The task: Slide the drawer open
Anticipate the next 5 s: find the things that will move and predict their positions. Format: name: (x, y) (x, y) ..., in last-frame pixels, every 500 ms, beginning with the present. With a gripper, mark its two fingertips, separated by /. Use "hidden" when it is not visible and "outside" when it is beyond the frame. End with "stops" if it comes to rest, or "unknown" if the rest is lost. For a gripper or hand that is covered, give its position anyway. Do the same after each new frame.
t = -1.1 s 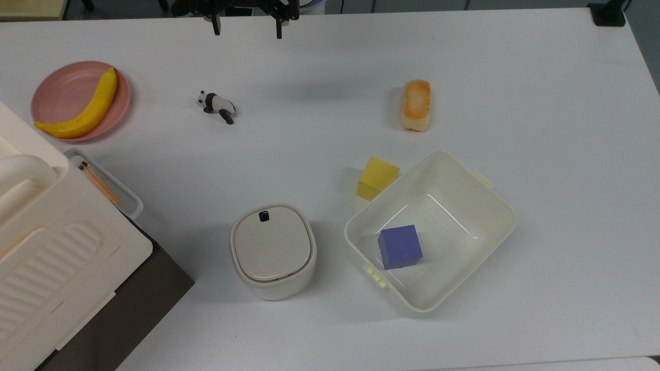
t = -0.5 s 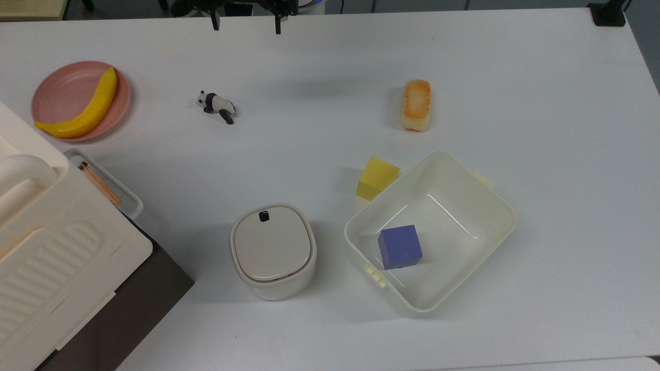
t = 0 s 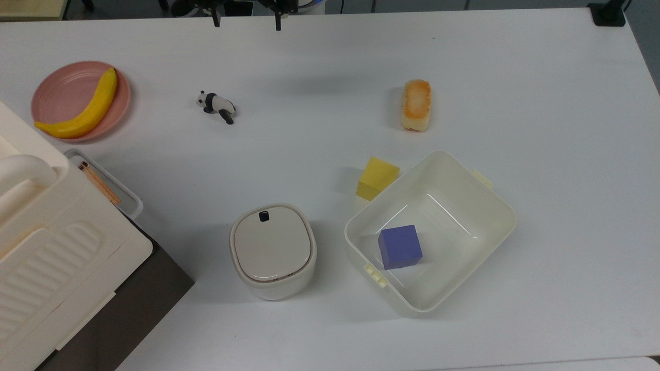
gripper: (220, 24)/(276, 27) (215, 17)/(272, 22) (215, 23)/(271, 24) (216, 35)/(272, 31) (216, 29)/(271, 26) (201, 26)/(255, 31) (187, 46)/(229, 73) (163, 70)/(169, 113) (144, 116)/(115, 152) (134, 142)/(92, 167) (123, 170)/(96, 184)

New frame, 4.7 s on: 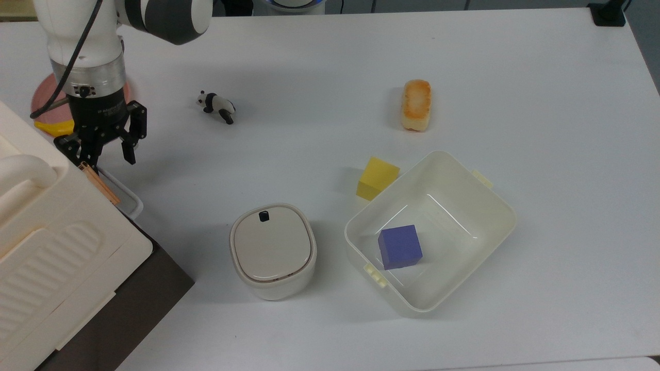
wooden drawer with white handle: (71, 220) (70, 221) (67, 225) (66, 226) (66, 226) (81, 210) (110, 180) (117, 174) stops
gripper: (130, 161)/(96, 179) (126, 168)/(95, 184) (130, 165)/(90, 185) (108, 177)/(100, 181) (108, 178)/(103, 181) (120, 170)/(115, 173) (156, 137)/(151, 140) (171, 126)/(158, 135) (188, 78)/(152, 106) (219, 41)/(224, 80) (250, 32)/(301, 51)

